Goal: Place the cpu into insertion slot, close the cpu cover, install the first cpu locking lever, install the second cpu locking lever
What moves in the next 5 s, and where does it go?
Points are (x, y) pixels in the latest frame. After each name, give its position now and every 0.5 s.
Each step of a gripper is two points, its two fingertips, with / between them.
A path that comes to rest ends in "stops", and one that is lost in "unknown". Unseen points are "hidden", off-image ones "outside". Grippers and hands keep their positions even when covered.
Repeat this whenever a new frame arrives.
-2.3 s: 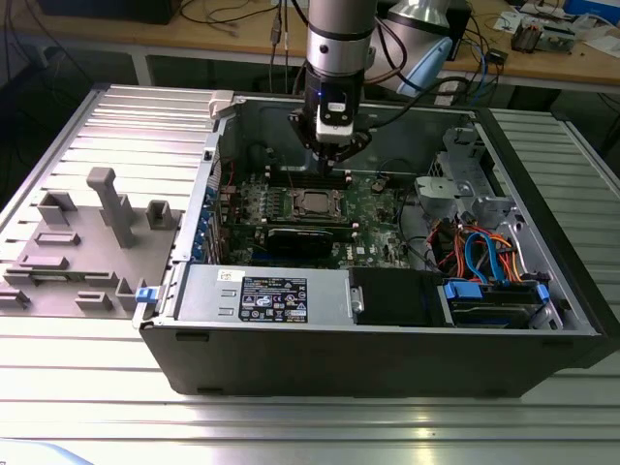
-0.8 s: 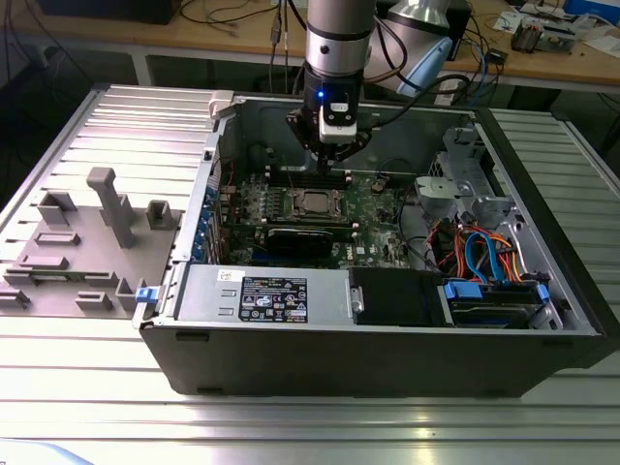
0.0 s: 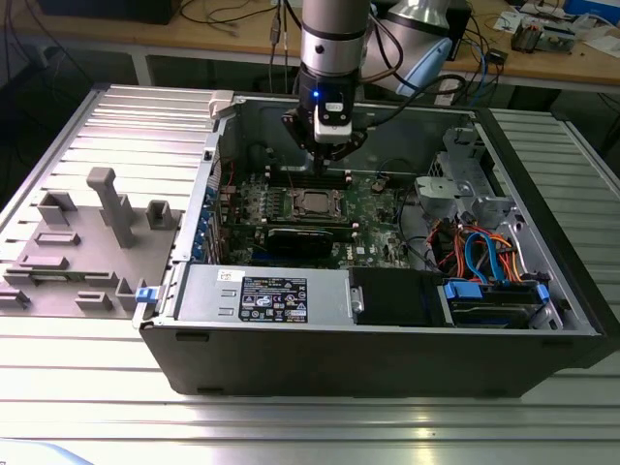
gripper: (319, 173)/(318, 173) (318, 173)/(318, 173) (318, 173)/(317, 173) (317, 173)/(317, 173) (317, 173)/(317, 173) (319, 173)/(318, 173) (317, 172)/(317, 172) (306, 171)/(305, 171) (301, 172)/(301, 172) stops

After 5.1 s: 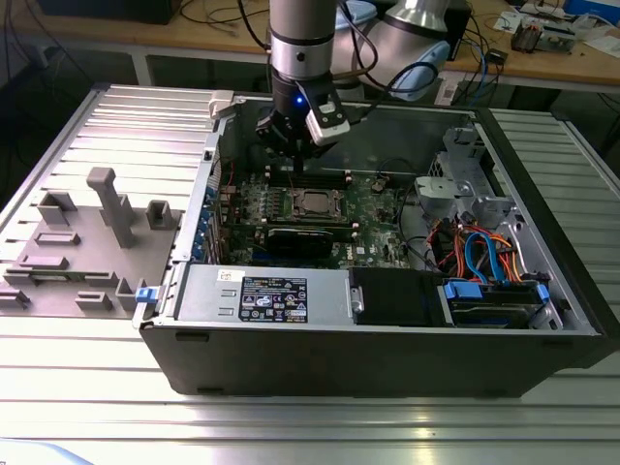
metal cpu locking lever: (290, 176) (290, 176) (290, 176) (290, 176) (290, 176) (290, 176) (297, 178) (307, 180) (313, 181) stops
gripper: (299, 174)/(298, 174) (284, 173)/(284, 173) (278, 173)/(277, 173) (275, 170)/(274, 170) (275, 166)/(274, 166) (277, 164)/(277, 164) (283, 163)/(283, 163) (295, 164)/(295, 164) stops

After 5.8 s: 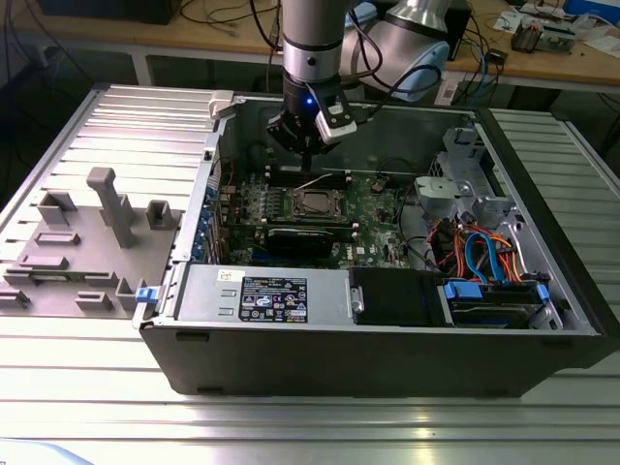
gripper: (306, 168)/(305, 168) (310, 170)/(310, 170) (314, 172)/(313, 172) (317, 174)/(316, 174) (318, 176)/(318, 176) (320, 178)/(320, 178) (322, 180)/(321, 180) (324, 184)/(324, 184) stops

